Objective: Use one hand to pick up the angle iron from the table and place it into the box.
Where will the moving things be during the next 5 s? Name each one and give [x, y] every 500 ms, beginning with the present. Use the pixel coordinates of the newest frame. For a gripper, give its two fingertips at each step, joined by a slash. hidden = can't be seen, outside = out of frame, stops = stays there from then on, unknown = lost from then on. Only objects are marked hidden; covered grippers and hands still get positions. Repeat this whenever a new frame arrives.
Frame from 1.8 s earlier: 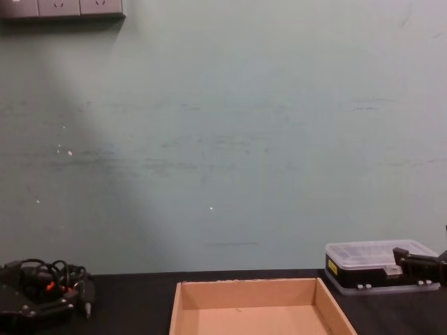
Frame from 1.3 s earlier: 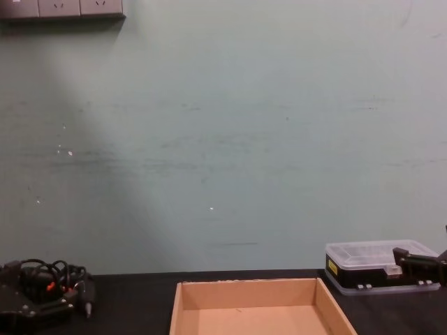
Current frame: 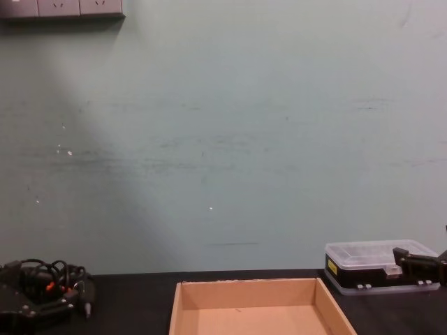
robot's right gripper: [397, 257]/outside [402, 252]/outside [399, 210]/[443, 183] [398, 212]/[423, 178] [412, 304]/[415, 256] outside outside outside outside outside outside

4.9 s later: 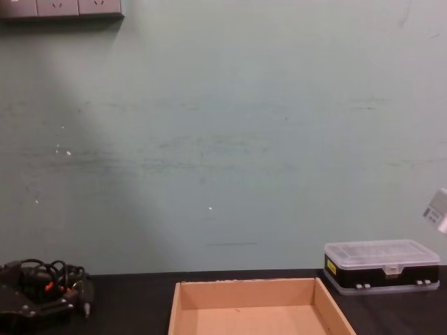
silver angle bracket: hidden hidden hidden hidden hidden [288, 266] [287, 281] [286, 297] [288, 302] [291, 306] [292, 308]
robot's right gripper: outside outside outside outside/[349, 322] [304, 246]/[314, 229] [276, 270]/[287, 255] [274, 292]/[285, 276] [276, 298]/[286, 282] [273, 309]/[293, 278] [275, 265]/[302, 233] [310, 218]/[337, 187]

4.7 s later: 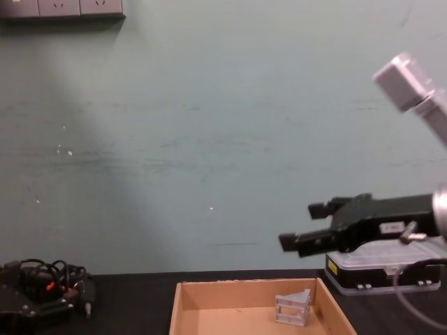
robot's right gripper: [284, 244]/[311, 213] [328, 226]/[351, 194] [363, 317]/[366, 270] outside outside outside outside outside outside outside outside/[329, 313]

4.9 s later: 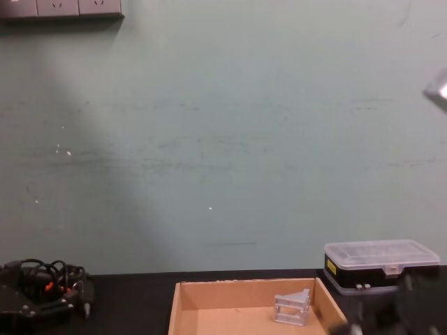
silver angle bracket: [353, 334] [330, 332] [306, 329] [295, 331] [298, 334] hidden hidden hidden [299, 334] stops
robot's right gripper: outside [292, 289]/[298, 266] [283, 314]/[291, 293] outside/[300, 321] outside/[298, 323] outside/[299, 299] [285, 277]/[305, 240] [319, 285]/[321, 238] outside/[319, 312] outside outside

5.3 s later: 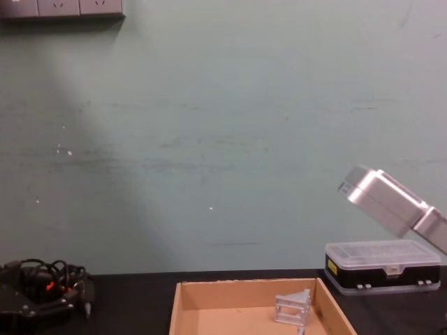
robot's right gripper: outside outside outside outside outside outside outside outside [245, 276]/[253, 257] [226, 304]/[237, 285] [215, 326]/[225, 306]

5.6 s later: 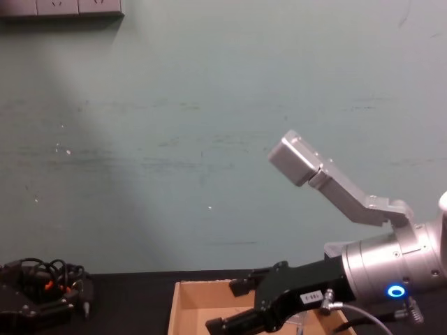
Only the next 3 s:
robot's right gripper: [212, 330]/[232, 292] [249, 271]/[281, 238] [353, 261]/[395, 238] [398, 275]/[445, 255] stops

